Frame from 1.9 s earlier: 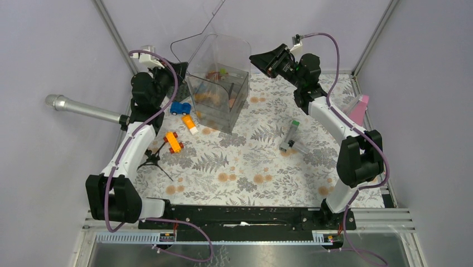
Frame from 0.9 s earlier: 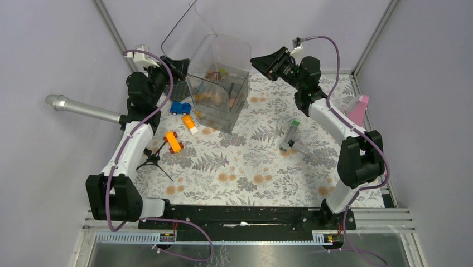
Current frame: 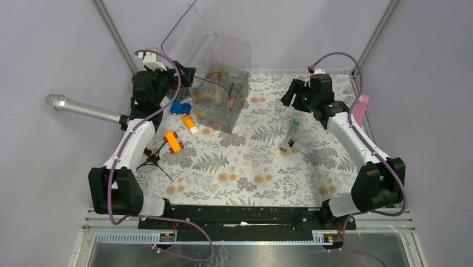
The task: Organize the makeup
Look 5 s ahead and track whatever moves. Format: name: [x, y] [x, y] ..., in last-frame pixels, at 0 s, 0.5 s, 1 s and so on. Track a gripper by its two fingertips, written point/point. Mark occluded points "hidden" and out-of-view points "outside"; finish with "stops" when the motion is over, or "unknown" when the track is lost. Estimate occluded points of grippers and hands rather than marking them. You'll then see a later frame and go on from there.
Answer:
beige foundation bottle: hidden [325, 119] hidden hidden [325, 119] [325, 119] [325, 120] [318, 108] [301, 86] [259, 73] [234, 67]
robot's right gripper: [282, 99]/[295, 103] [289, 137]/[300, 129] [293, 144]/[301, 135] [302, 125]/[314, 116] [320, 115]/[333, 109] [318, 117]/[328, 113] [318, 118]/[324, 115] [316, 115]/[321, 114] [294, 81]/[299, 79] [255, 70]/[258, 67] [229, 65]/[232, 60]

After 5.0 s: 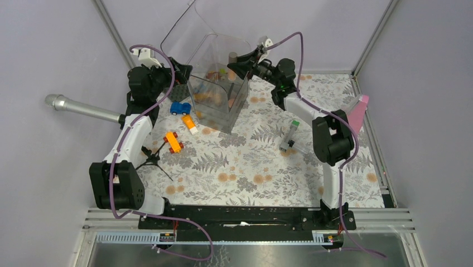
beige foundation bottle: [232, 66] [228, 66] [225, 67] [221, 67] stops
robot's right gripper: [228, 64]/[231, 60] [224, 64]/[228, 61] [217, 59]/[221, 55] [213, 67]/[218, 63] [214, 65]/[218, 62] [212, 68]/[219, 62] [212, 70]/[222, 61] [239, 77]/[253, 69] [279, 115]/[295, 106] [291, 141]/[300, 129] [292, 148]/[297, 139]

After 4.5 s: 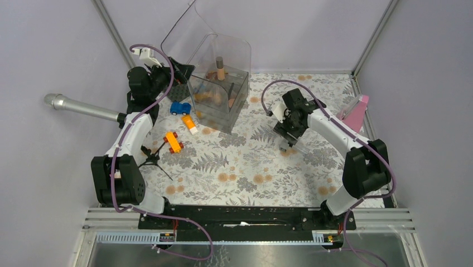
clear bottle with black cap: [298, 147] [298, 147] [299, 148] [284, 116] [269, 84] [248, 72] [232, 69] [229, 71] stops
robot's right gripper: [292, 142]/[300, 130] [292, 148]/[297, 140] [293, 150]/[297, 144] [293, 144]/[297, 139] [267, 81]/[274, 77] [234, 71]/[241, 68] [226, 66]/[232, 63] [224, 67]/[230, 63] [223, 70]/[229, 67] [222, 71]/[231, 66] [226, 68]/[238, 61]

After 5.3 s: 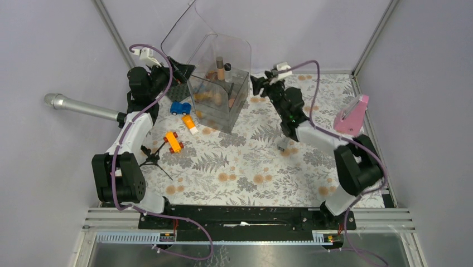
orange tube with white cap: [190, 124] [190, 124] [190, 124] [190, 124] [190, 124] [190, 124] [190, 124] [189, 125] [192, 128] [225, 149] [257, 172]
robot's right gripper: [251, 76]/[265, 71] [243, 135]/[256, 127] [207, 165]/[219, 154] [187, 149]/[200, 139] [191, 142]/[206, 134] [188, 140]/[202, 133] [188, 138]/[202, 131] [187, 135]/[199, 128] [192, 134]/[198, 130] [231, 164]/[237, 160] [254, 188]/[268, 185]

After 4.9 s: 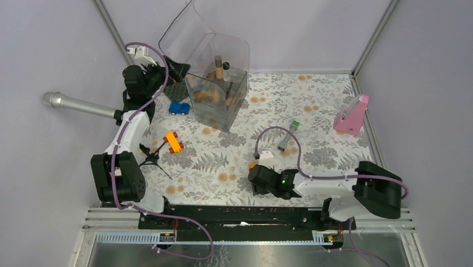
orange tube with white cap: [257, 172] hidden hidden [259, 176] [258, 174] [270, 171] [281, 169] [282, 165] [283, 161] stops
robot's right gripper: [253, 187]/[263, 184] [257, 182]/[273, 181] [256, 171]/[269, 171] [255, 172]/[263, 170] [252, 170]/[257, 169] [264, 165]/[268, 164] [280, 163]/[283, 162] [280, 149]/[282, 149] [285, 151]/[287, 152] [282, 151]/[293, 156] [281, 152]/[294, 155]

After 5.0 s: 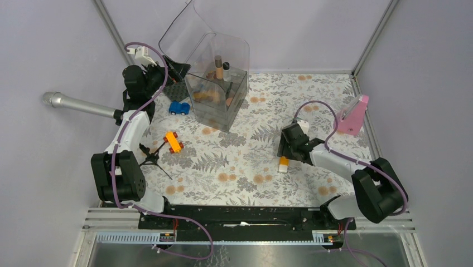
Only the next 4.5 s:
orange tube with white cap: [284, 161] [284, 161] [285, 159] [286, 153] [287, 145] [289, 137] [291, 133] stops
robot's left gripper: [175, 68]/[189, 64] [174, 68]/[188, 64] [173, 69]/[188, 65] [168, 70]/[184, 68] [182, 83]/[201, 84] [230, 123]/[246, 133] [266, 131]/[283, 144] [278, 133]/[292, 143] [286, 139]/[291, 144] [285, 140]/[287, 141]
robot's right gripper: [281, 153]/[294, 155] [282, 156]/[288, 156] [283, 154]/[287, 154] [284, 151]/[288, 152] [284, 146]/[288, 146] [286, 131]/[289, 132] [291, 128]/[294, 129] [291, 128]/[293, 129] [290, 128]/[293, 130] [290, 128]/[300, 132]

